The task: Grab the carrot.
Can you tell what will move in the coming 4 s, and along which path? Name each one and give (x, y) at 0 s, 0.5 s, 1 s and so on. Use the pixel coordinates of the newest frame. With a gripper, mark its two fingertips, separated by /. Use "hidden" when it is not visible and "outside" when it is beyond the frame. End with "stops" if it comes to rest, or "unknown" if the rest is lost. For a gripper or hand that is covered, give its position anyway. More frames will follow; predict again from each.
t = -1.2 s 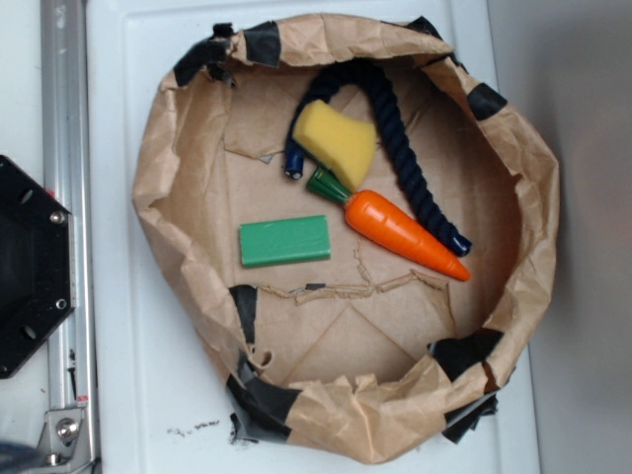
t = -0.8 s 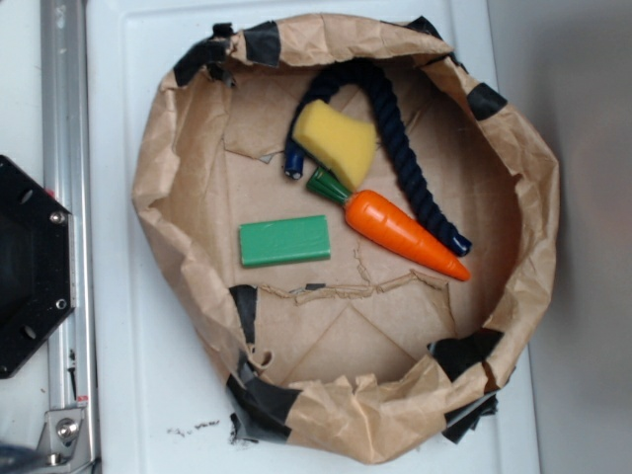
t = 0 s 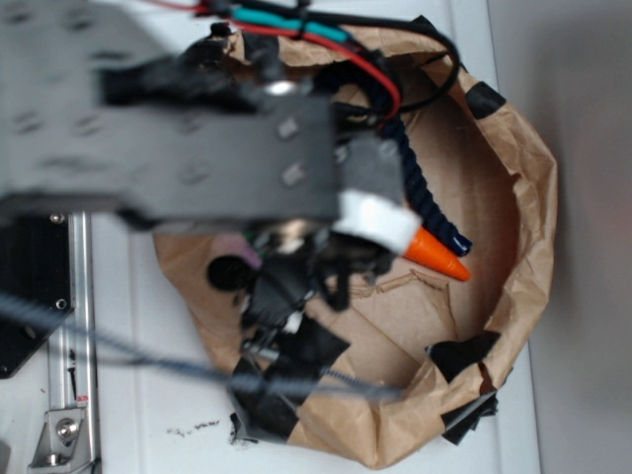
orange toy carrot: (389, 225) (389, 225) (389, 225) (393, 229) (399, 249) (400, 268) (396, 277) (406, 218) (419, 160)
green rectangular block: (284, 241) (284, 241) (284, 241) (283, 240) (275, 250) stops
black robot gripper: (318, 163)/(276, 247) (384, 118)/(354, 186) (385, 133)/(355, 198) (389, 179)/(353, 240) (389, 210)/(359, 268) (388, 234)/(367, 285) (383, 246)/(368, 297) (394, 181)/(377, 247) (407, 118)/(390, 196)

